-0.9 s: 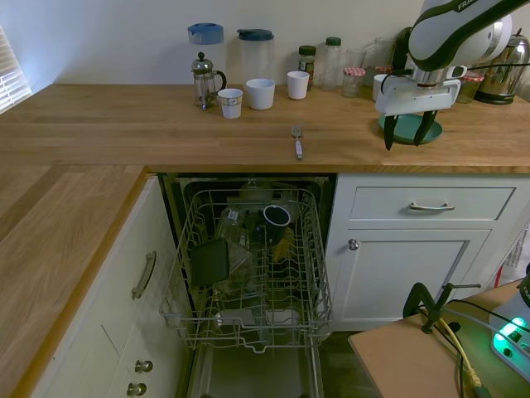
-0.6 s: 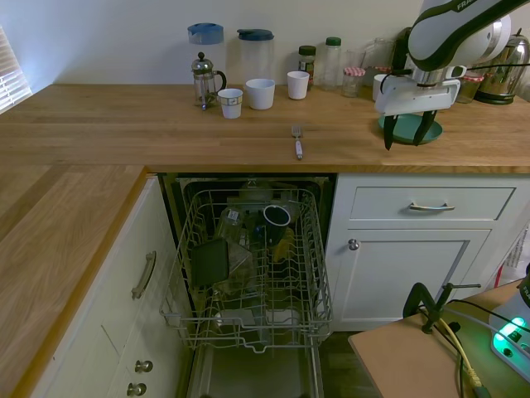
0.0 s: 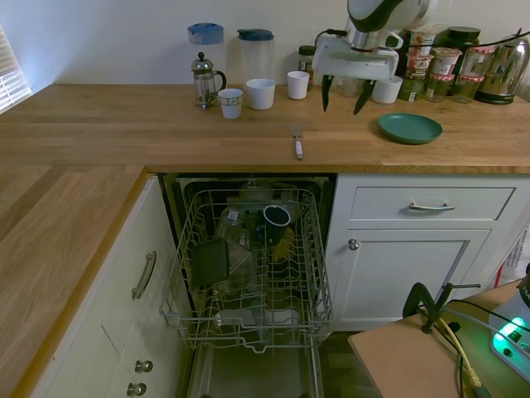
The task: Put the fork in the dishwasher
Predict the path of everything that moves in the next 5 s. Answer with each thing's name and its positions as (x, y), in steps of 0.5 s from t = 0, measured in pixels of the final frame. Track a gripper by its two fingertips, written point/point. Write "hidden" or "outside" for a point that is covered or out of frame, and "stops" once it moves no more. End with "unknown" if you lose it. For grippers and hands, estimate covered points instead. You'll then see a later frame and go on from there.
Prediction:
fork with white handle: (297, 142) (297, 142) (297, 142) (297, 142) (297, 142) (297, 142) (297, 142) (297, 140) (299, 128) (291, 131) (287, 149)
robot gripper: (325, 112)/(355, 115) (290, 115)/(319, 118) (284, 126)/(313, 129) (284, 136)/(313, 138) (284, 142)/(313, 144) (287, 143)/(310, 144) (291, 143)/(304, 143) (295, 141)/(299, 141) (297, 130)/(302, 130) (289, 134)/(294, 134) (284, 152)/(289, 152)

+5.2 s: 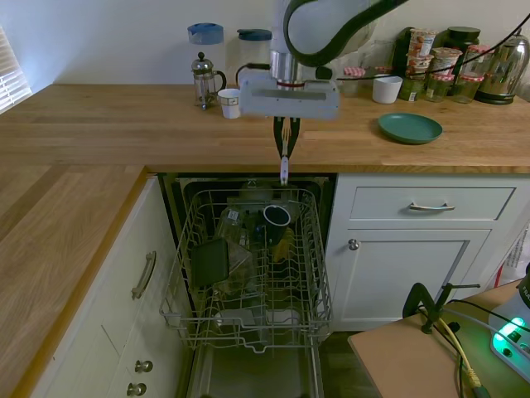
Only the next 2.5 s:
fork with white handle: (285, 156) (286, 218) (289, 247) (292, 273) (290, 282) (285, 286)
robot gripper: (282, 159)/(287, 159) (282, 223)/(289, 223) (285, 250)/(292, 250) (289, 274)/(295, 274) (287, 280)/(294, 280) (278, 279)/(301, 279)

